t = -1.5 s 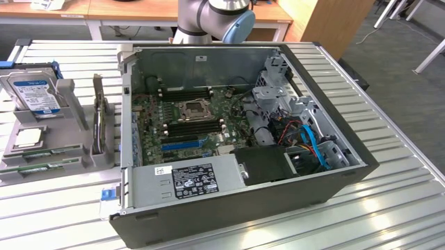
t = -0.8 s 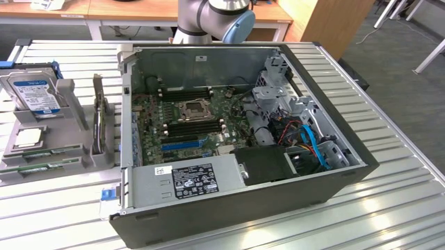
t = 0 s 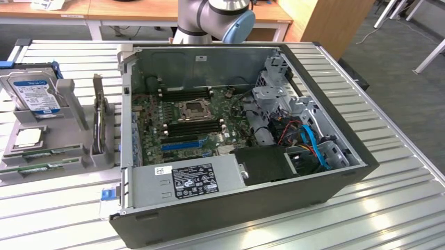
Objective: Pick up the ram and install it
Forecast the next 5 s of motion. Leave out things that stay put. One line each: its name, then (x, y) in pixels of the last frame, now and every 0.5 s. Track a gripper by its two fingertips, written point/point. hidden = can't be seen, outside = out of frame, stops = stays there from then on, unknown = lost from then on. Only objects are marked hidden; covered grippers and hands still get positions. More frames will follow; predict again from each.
gripper: outside outside outside outside (2, 95)/outside (4, 97)/(1, 103) (6, 100)/(3, 106) (8, 102)/(5, 108) (9, 105)/(7, 111) (11, 108)/(9, 114) (13, 111)/(11, 116)

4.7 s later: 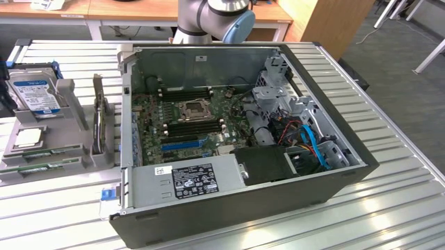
gripper: (12, 109)/(10, 115) (14, 112)/(12, 117) (16, 114)/(14, 120) (18, 117)/(16, 122) (19, 119)/(18, 125) (21, 121)/(19, 127) (23, 124)/(21, 129) (24, 126)/(22, 131) (26, 128)/(24, 133) (27, 129)/(25, 135) (28, 131)/(26, 137)

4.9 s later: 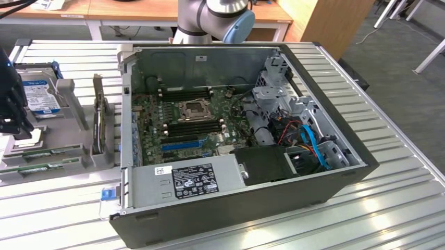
gripper: (28, 131)/(26, 136) (29, 132)/(27, 138) (30, 134)/(29, 140) (30, 134)/(29, 140) (30, 134)/(29, 140) (30, 135)/(28, 141) (29, 136)/(28, 142) (29, 138)/(27, 143) stops

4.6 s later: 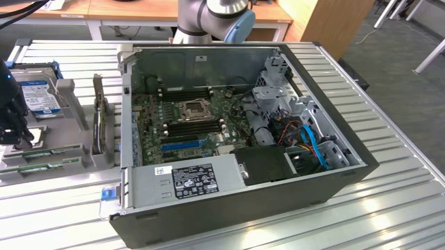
gripper: (28, 140)/(26, 146) (28, 140)/(26, 146) (29, 141)/(27, 147) (30, 142)/(28, 148) (31, 144)/(29, 149) (32, 145)/(30, 151) (33, 146)/(31, 152) (34, 148)/(32, 153) stops

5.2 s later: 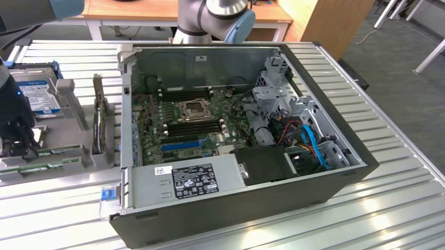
gripper: (34, 150)/(33, 156) (34, 151)/(32, 157) (33, 153)/(32, 159) (33, 154)/(31, 160) (33, 155)/(31, 161) (34, 156)/(32, 162) (35, 158)/(33, 164) (36, 159)/(35, 165) stops

